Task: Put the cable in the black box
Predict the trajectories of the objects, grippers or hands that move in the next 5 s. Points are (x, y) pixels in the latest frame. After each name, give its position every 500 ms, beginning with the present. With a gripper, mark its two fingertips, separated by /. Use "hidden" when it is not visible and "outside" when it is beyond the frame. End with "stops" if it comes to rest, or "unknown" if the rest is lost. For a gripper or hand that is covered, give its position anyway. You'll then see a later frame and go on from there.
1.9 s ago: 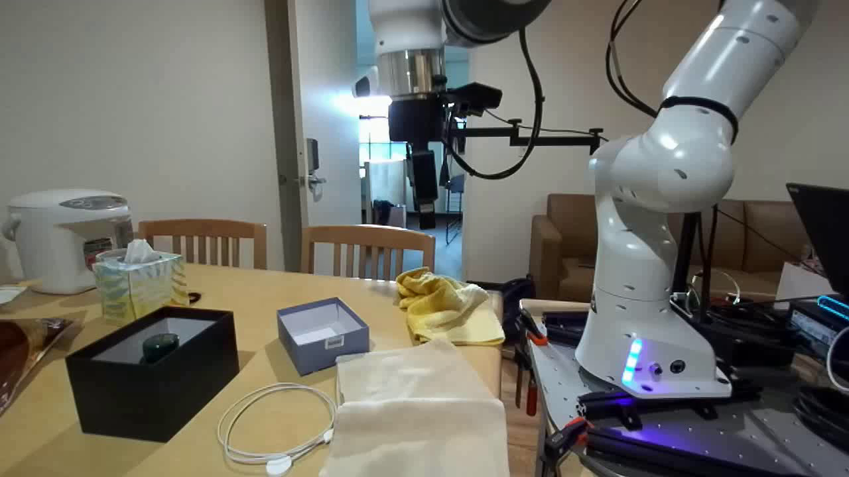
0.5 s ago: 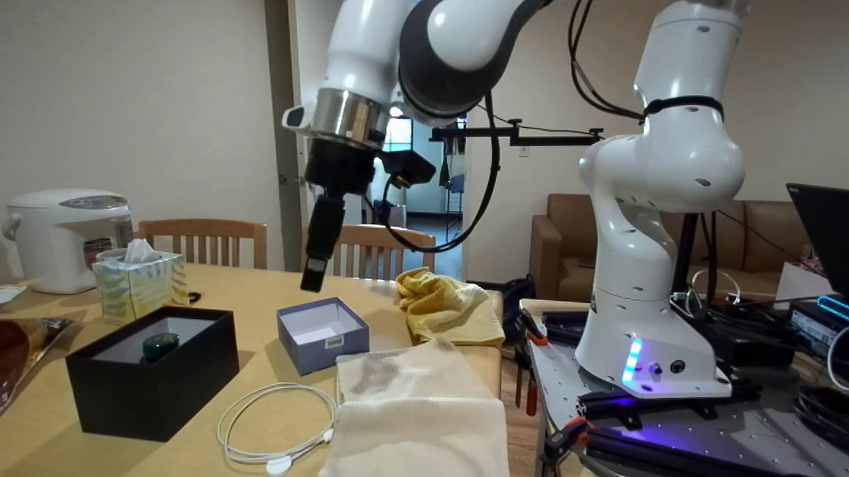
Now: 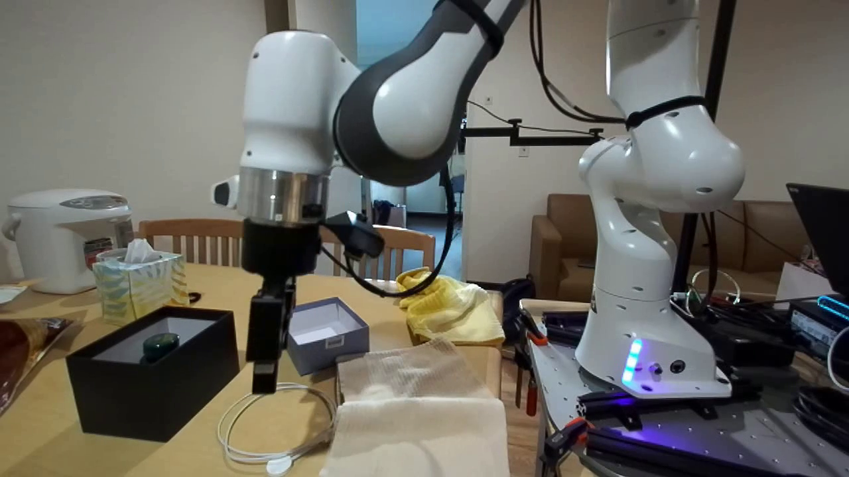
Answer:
white charging cable: (276, 429) (276, 429) (276, 429) (276, 429) (276, 429) (276, 429) (276, 429) (276, 429) (275, 431) (268, 438) (251, 405)
gripper: (278, 350)/(264, 391) (257, 381)/(232, 441) (263, 380)/(217, 435) (291, 417)/(237, 475) (267, 443)/outside (268, 432)/outside (276, 423)/outside (273, 432)/outside (255, 452)/outside (229, 460)/(227, 462) (193, 390)/(191, 391)

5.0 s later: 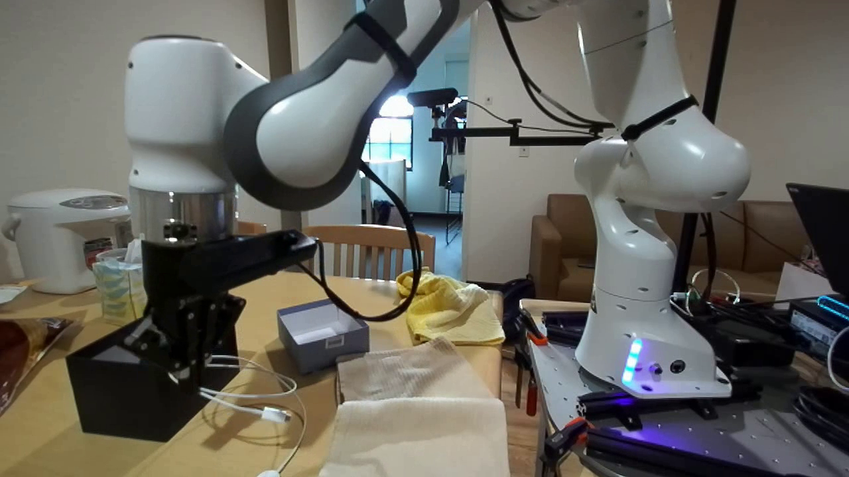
white charging cable: (251, 405) (244, 320) (209, 279) (172, 241) (146, 201) (126, 168) (174, 227) (186, 270) (170, 271) (153, 272) (139, 273)
gripper: (193, 390)/(191, 391) (191, 280)/(189, 281) (155, 219)/(153, 220) (110, 175)/(107, 176) (78, 112)/(75, 112) (71, 87)/(68, 87) (120, 175)/(118, 176) (136, 256)/(134, 256) (137, 294)/(134, 295) (102, 254)/(100, 255) (62, 233)/(59, 233)

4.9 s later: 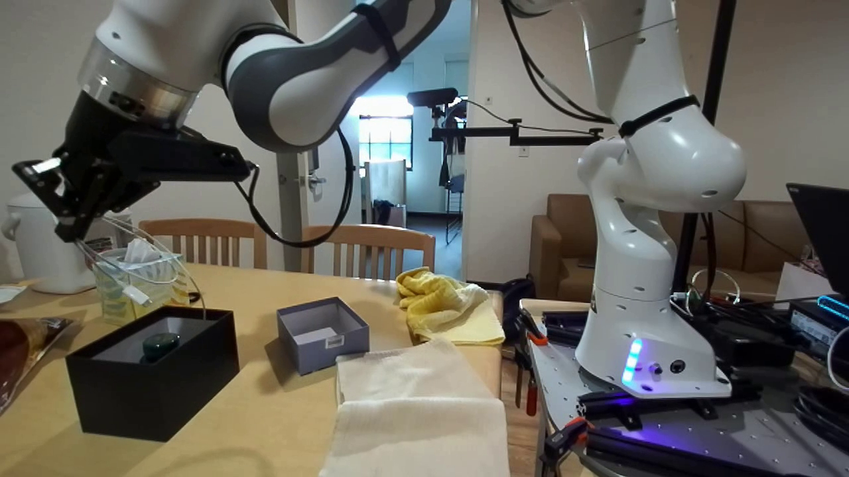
white charging cable: (139, 273) (138, 277) (136, 281) (142, 285) (152, 290) (162, 295) (144, 292) (135, 287) (139, 290) (141, 304) (140, 331)
gripper: (68, 236)/(66, 236) (36, 228)/(33, 228) (39, 247)/(36, 247) (93, 268)/(91, 269) (102, 280)/(99, 281) (103, 285)/(100, 286) (65, 271)/(61, 271) (52, 268)/(49, 268) (73, 254)/(70, 254) (70, 295)/(67, 295) (61, 331)/(58, 331)

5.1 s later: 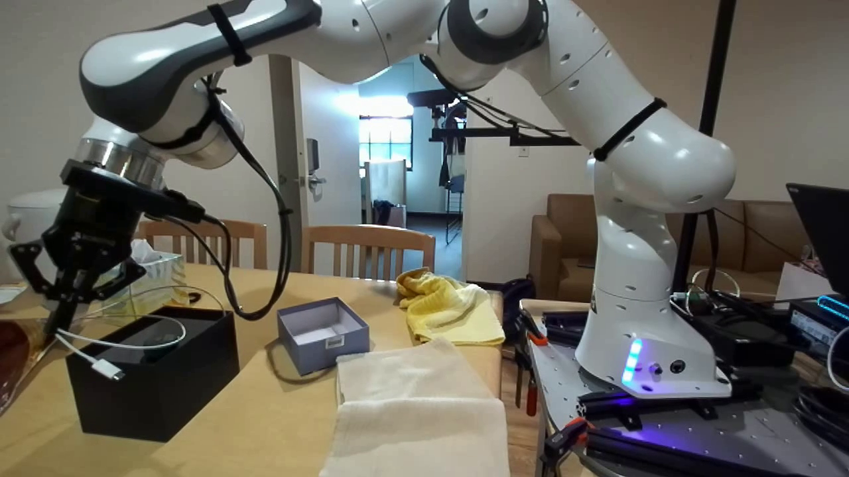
white charging cable: (138, 333) (96, 317) (140, 326) (173, 331) (186, 327) (182, 325) (173, 321) (163, 308) (156, 299) (152, 309) (153, 321)
black box: (154, 372) (154, 372) (154, 372) (154, 372) (160, 373) (169, 377) (176, 380) stops
gripper: (57, 333)/(54, 333) (4, 301)/(1, 300) (46, 315)/(43, 313) (131, 359)/(129, 359) (152, 364)/(135, 363) (178, 356)/(123, 357) (165, 336)/(82, 333) (113, 289)/(16, 272) (99, 272)/outside (39, 287)/outside (40, 270)/outside

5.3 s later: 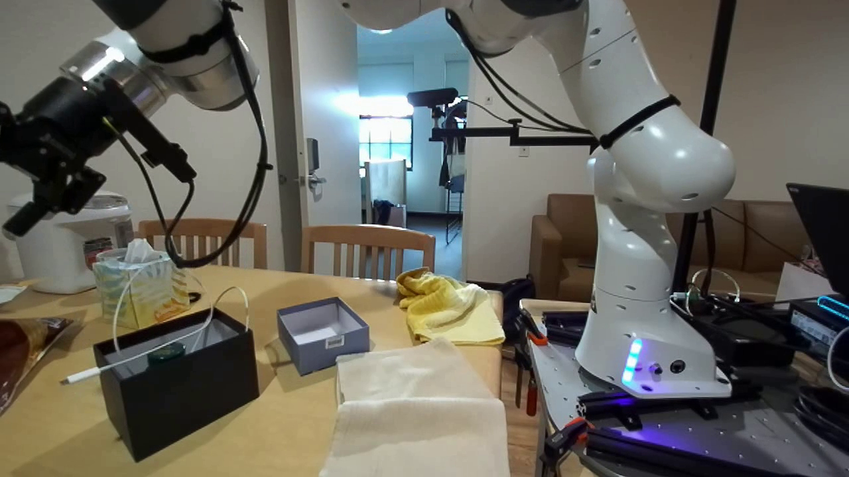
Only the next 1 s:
gripper: (8, 232)/outside (60, 233)/outside (171, 248)/(96, 256)

